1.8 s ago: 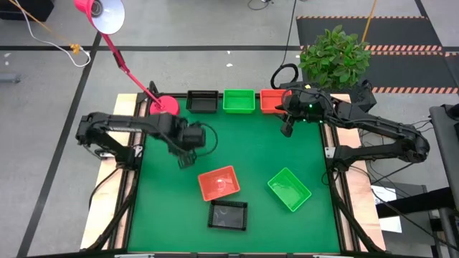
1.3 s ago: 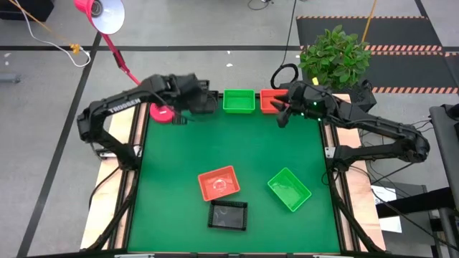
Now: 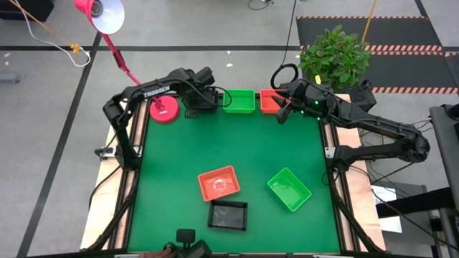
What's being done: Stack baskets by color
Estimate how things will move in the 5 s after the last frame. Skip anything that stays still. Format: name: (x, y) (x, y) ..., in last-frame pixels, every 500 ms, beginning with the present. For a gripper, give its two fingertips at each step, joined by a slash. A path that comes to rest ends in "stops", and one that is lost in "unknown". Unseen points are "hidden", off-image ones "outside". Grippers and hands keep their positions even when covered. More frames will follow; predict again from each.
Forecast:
robot's left gripper: (196, 103)/(196, 103) (199, 102)/(199, 103) (200, 101)/(200, 103) (200, 100)/(200, 106) (198, 101)/(199, 108) (204, 106)/(207, 113) (215, 138)/(217, 145) (220, 167)/(222, 175) (219, 168)/(222, 177) (220, 168)/(223, 177) (220, 162)/(223, 170)
robot's right gripper: (273, 95)/(277, 90) (273, 96)/(277, 92) (273, 96)/(277, 92) (273, 96)/(277, 92) (269, 104)/(272, 101) (266, 116)/(268, 113) (265, 138)/(266, 135) (278, 169)/(279, 165) (288, 186)/(288, 180) (291, 207)/(292, 199) (288, 208)/(288, 200)

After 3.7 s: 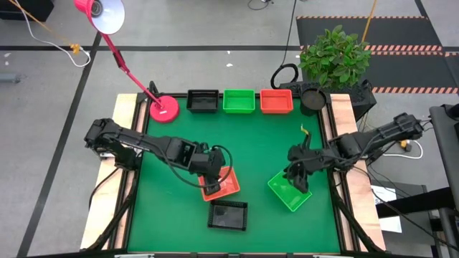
green basket: (289, 189) (289, 188) (289, 187) (288, 186) (284, 186) (278, 171) (270, 140) (262, 107) (254, 73) (245, 81) (236, 88)
robot's left gripper: (218, 169)/(221, 177) (220, 168)/(223, 177) (220, 168)/(223, 176) (221, 158)/(223, 166) (221, 152)/(224, 161) (217, 147)/(220, 155) (208, 132)/(211, 140) (213, 121)/(216, 127) (212, 127)/(214, 129) (212, 125)/(213, 126) (212, 123)/(212, 124)
robot's right gripper: (282, 175)/(283, 170) (289, 196)/(289, 189) (290, 209)/(290, 201) (286, 207)/(287, 199) (287, 203)/(287, 202) (285, 186)/(285, 186) (274, 143)/(274, 143) (267, 107)/(267, 106) (261, 86)/(261, 86) (249, 91)/(249, 91) (244, 96)/(244, 96)

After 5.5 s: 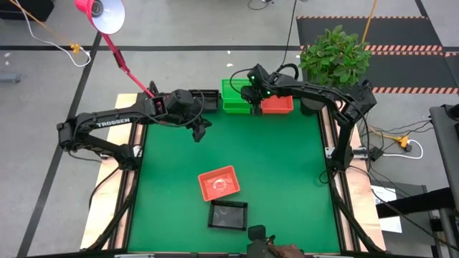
green basket: (238, 90) (238, 94) (239, 97) stops
orange basket: (219, 183) (219, 183) (219, 183) (219, 183) (219, 183) (219, 183) (219, 183) (216, 166) (224, 138) (229, 118) (229, 118)
robot's left gripper: (212, 124)/(212, 124) (211, 125)/(211, 125) (211, 125)/(211, 125) (209, 131)/(209, 132) (207, 155)/(208, 161) (203, 182)/(202, 190) (205, 189)/(201, 196) (205, 181)/(205, 181) (212, 151)/(211, 151) (219, 128)/(218, 128) (217, 128)/(216, 128)
robot's right gripper: (244, 99)/(244, 99) (245, 105)/(245, 105) (245, 104)/(245, 103) (243, 106)/(243, 100) (251, 100)/(253, 92) (262, 101)/(264, 94) (269, 109)/(271, 102) (271, 109)/(273, 102) (261, 116)/(261, 107) (248, 122)/(247, 115) (241, 124)/(240, 116)

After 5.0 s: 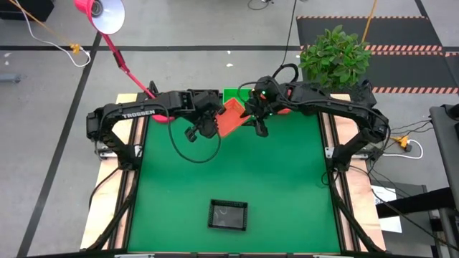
orange basket: (229, 118) (231, 116) (235, 118) (240, 120) (248, 118) (263, 103) (278, 89) (281, 86) (277, 96) (277, 99) (277, 100)
robot's left gripper: (217, 128)/(216, 128) (221, 124)/(220, 125) (230, 114)/(227, 119) (231, 105)/(228, 119) (224, 104)/(225, 119) (216, 107)/(222, 120) (215, 111)/(223, 122) (216, 114)/(224, 125) (216, 114)/(224, 125) (216, 115)/(224, 125) (217, 147)/(222, 159)
robot's right gripper: (241, 124)/(240, 116) (240, 123)/(240, 121) (245, 125)/(245, 125) (245, 125)/(245, 125) (251, 121)/(251, 121) (268, 108)/(268, 108) (282, 95)/(282, 95) (283, 91)/(283, 91) (280, 100)/(280, 100) (278, 104)/(278, 99) (274, 101)/(278, 93)

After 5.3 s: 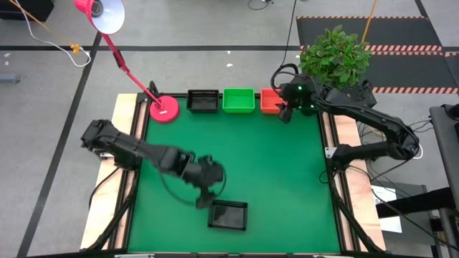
black basket: (227, 215) (227, 215) (227, 215) (231, 209) (231, 176) (222, 125) (206, 94) (200, 89) (201, 93) (202, 96) (202, 97)
robot's left gripper: (219, 180)/(219, 196) (222, 223)/(219, 241) (229, 226)/(228, 236) (226, 226)/(225, 227) (227, 193)/(227, 193) (220, 136)/(219, 136) (202, 100)/(202, 100) (197, 98)/(197, 99) (199, 104)/(199, 105) (200, 104)/(200, 107) (197, 93)/(200, 102)
robot's right gripper: (275, 103)/(278, 96) (281, 102)/(285, 94) (282, 103)/(286, 95) (282, 103)/(285, 94) (282, 102)/(285, 94) (282, 102)/(286, 94) (282, 102)/(286, 94) (281, 95)/(283, 92) (280, 89)/(280, 89) (279, 85)/(279, 85) (272, 90)/(273, 90)

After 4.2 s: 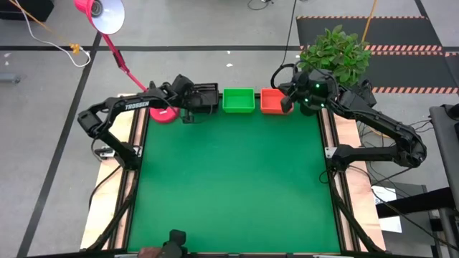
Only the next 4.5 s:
robot's left gripper: (200, 105)/(200, 105) (199, 100)/(200, 106) (196, 88)/(200, 97) (193, 92)/(199, 100) (197, 116)/(197, 117) (203, 133)/(203, 133) (204, 148)/(204, 148) (203, 148)/(203, 148) (202, 145)/(202, 146) (198, 144)/(198, 144)
robot's right gripper: (279, 86)/(279, 86) (277, 84)/(277, 84) (274, 90)/(274, 90) (287, 94)/(287, 94) (287, 119)/(287, 119) (281, 144)/(281, 144) (279, 153)/(279, 153) (282, 159)/(282, 159) (289, 157)/(289, 157) (288, 156)/(288, 156)

